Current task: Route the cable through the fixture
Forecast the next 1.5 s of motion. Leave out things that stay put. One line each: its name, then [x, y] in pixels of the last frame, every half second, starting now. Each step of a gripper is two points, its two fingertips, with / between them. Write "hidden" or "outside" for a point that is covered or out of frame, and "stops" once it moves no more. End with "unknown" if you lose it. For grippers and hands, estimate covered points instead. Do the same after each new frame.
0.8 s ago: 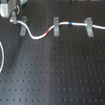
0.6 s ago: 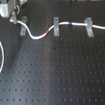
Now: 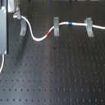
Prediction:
white cable: [37, 40] [37, 38] [37, 36] [38, 35]
robot gripper: [19, 19]/[19, 17] [19, 19]/[19, 17] [18, 22]/[18, 20] [17, 24]/[17, 22]

